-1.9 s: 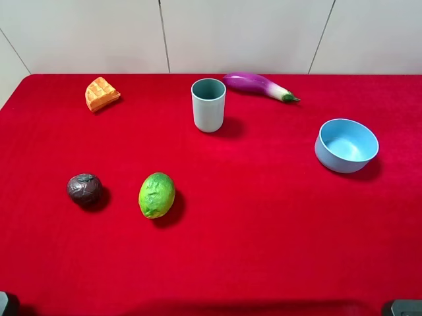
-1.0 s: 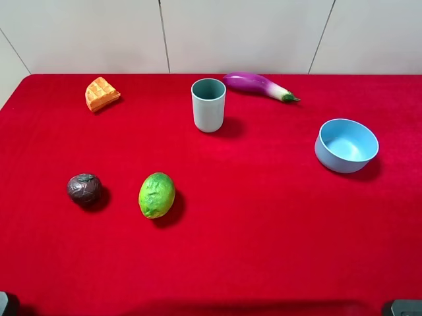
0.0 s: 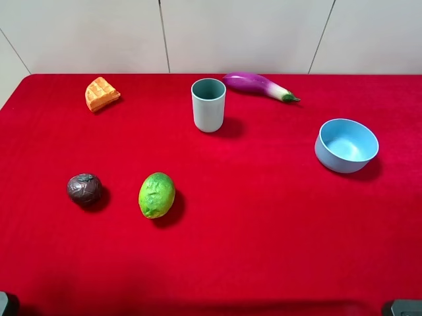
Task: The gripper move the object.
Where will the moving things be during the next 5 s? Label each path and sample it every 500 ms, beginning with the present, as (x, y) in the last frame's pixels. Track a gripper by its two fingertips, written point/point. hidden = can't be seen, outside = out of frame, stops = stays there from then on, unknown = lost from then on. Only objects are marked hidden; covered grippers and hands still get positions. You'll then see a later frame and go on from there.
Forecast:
dark purple round fruit: (84, 189) (84, 189) (84, 189) (84, 189) (84, 189) (84, 189) (84, 189) (85, 190) (86, 190) (84, 183) (84, 155)
black robot gripper: outside outside (57, 172)/(36, 159) (75, 182)/(52, 166) (96, 194)/(71, 174) (104, 197)/(76, 176) (109, 201)/(80, 178) (105, 203)/(82, 184) (102, 202)/(83, 186) (100, 195)/(82, 178) (102, 167)/(80, 150)

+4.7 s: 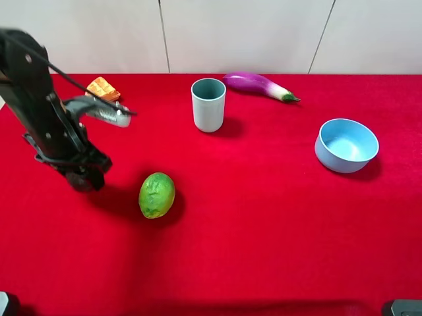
dark purple round fruit: (83, 176) (84, 138) (96, 107) (139, 99) (197, 104) (248, 111) (270, 131) (284, 145) (287, 151) (289, 155) (289, 156)
black robot gripper: (100, 188)/(80, 172) (103, 150)/(80, 133) (117, 120)/(90, 102) (159, 113)/(130, 94) (215, 119)/(188, 100) (264, 128)/(239, 109) (282, 148)/(261, 130) (294, 161)/(274, 143) (298, 167)/(278, 148) (301, 172)/(280, 152) (300, 172)/(280, 153)

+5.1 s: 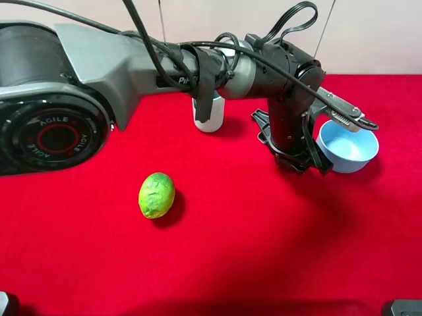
black robot gripper: (300, 172)/(280, 153) (305, 177)/(271, 150) (305, 172)/(265, 143) (302, 155)/(258, 120) (295, 119)/(236, 82) (191, 138)/(134, 88) (53, 182)/(18, 117) outside outside outside outside

